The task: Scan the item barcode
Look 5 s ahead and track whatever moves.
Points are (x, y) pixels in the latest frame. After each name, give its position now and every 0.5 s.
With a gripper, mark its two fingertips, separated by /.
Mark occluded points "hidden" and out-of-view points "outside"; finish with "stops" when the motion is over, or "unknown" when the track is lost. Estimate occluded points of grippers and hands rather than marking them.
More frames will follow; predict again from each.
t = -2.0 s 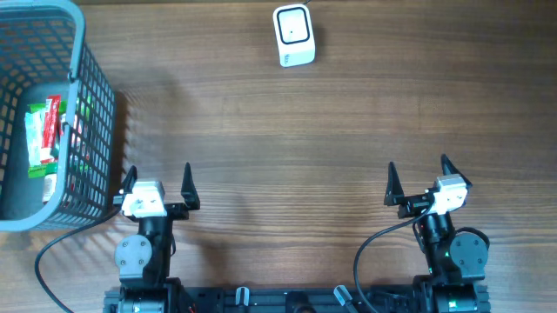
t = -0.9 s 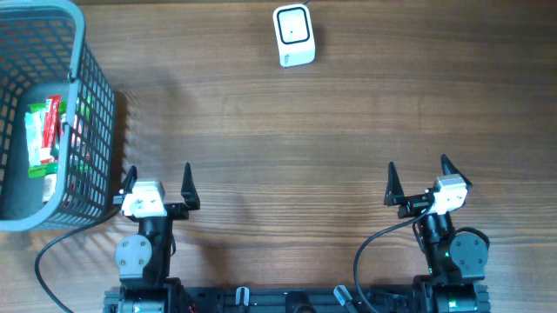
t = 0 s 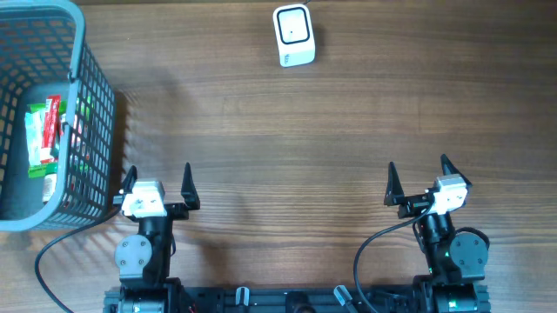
robot's left gripper: (138, 166)/(186, 165) (138, 166)/(186, 165) (138, 166)/(186, 165) (138, 166)/(186, 165) (138, 166)/(186, 165) (138, 166)/(186, 165) (139, 166)/(186, 165) (158, 174)/(200, 172) (146, 139)/(194, 138) (40, 72)/(116, 64) outside/(40, 61)

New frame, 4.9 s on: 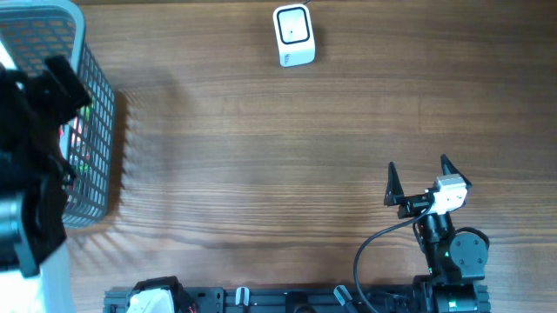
robot's left gripper: outside/(50, 58) outside/(30, 85) outside/(47, 131) (22, 168)/(66, 142) (46, 188)/(87, 168) (45, 197)/(85, 175) (53, 198)/(88, 178) (52, 191)/(89, 170) (55, 185)/(83, 168) (56, 183)/(81, 169) (57, 188)/(86, 171)

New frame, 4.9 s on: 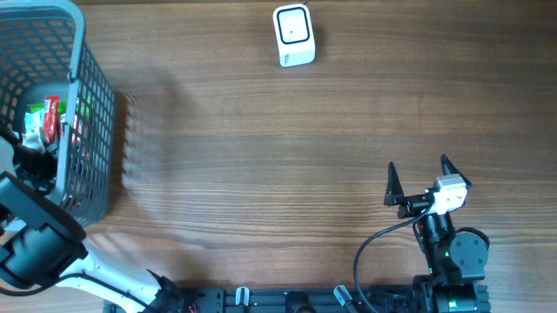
jar with green lid: (57, 184) (57, 184) (57, 184) (44, 173) (44, 159) (108, 145) (172, 130) (253, 141) (282, 146) (287, 152) (291, 157)
red stick sachet: (50, 129) (50, 129) (50, 129) (45, 125) (38, 123) (30, 131) (21, 139) stops
robot's left gripper: (57, 187)/(85, 171) (56, 189)/(87, 170) (57, 187)/(85, 170) (59, 185)/(81, 171) outside/(14, 120) outside/(25, 44) (166, 107)/(197, 113) (257, 126)/(282, 131) (281, 135)/(303, 137) (279, 135)/(301, 136) (287, 150)/(309, 151)

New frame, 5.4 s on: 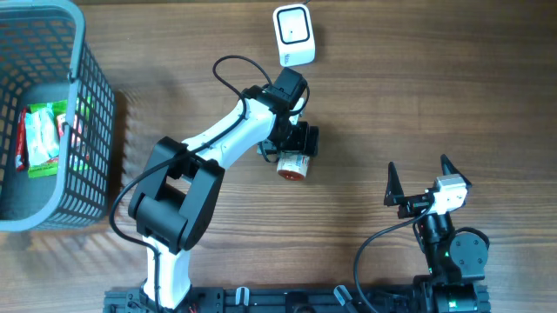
small pink tissue pack: (71, 130) (71, 130) (71, 130) (71, 130) (71, 130) (71, 130) (71, 130) (70, 131) (69, 134) (66, 136) (60, 137)
robot's left gripper: (282, 149)/(317, 151) (284, 129)/(320, 134) (215, 61)/(263, 59) (39, 70)/(90, 40) outside/(2, 71) outside/(28, 97) (19, 131)/(64, 112) (43, 135)/(84, 119) (35, 140)/(78, 124) (29, 143)/(69, 125) (37, 145)/(70, 129)

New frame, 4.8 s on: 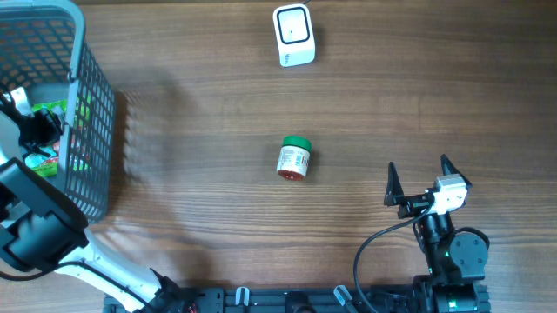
light teal packet: (40, 138) (37, 132) (16, 106) (7, 52) (107, 98) (206, 143) (248, 161) stops
small pink tissue pack: (64, 136) (55, 137) (42, 120) (49, 64) (141, 110) (233, 155) (270, 175) stops
robot's left gripper: (33, 148)/(72, 129) (49, 140)/(63, 132) (28, 118)/(34, 115) (40, 68)/(47, 64) (198, 119)/(205, 118) (248, 167)/(273, 167) (206, 105)/(247, 96) (32, 74)/(82, 45) (14, 108)/(57, 77) (16, 121)/(56, 91) (9, 145)/(49, 118)

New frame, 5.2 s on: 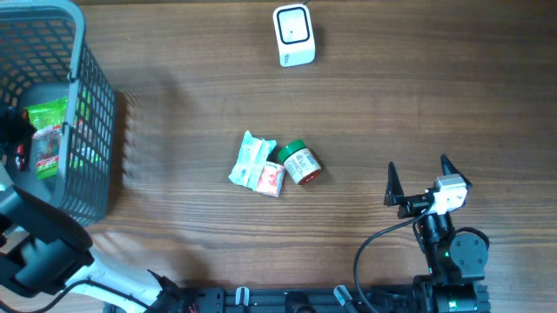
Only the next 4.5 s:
red stick sachet: (21, 139) (21, 139) (20, 139) (19, 138) (19, 137) hidden (28, 135) (28, 134) (24, 134) (20, 97)
robot's left gripper: (1, 152)/(27, 132) (17, 160)/(34, 146) (17, 156)/(31, 145) (20, 150)/(23, 148) (22, 150)/(22, 150) (19, 144)/(44, 135) (14, 138)/(33, 133) (17, 149)/(39, 144) (21, 150)/(21, 150) (26, 120)/(26, 120)

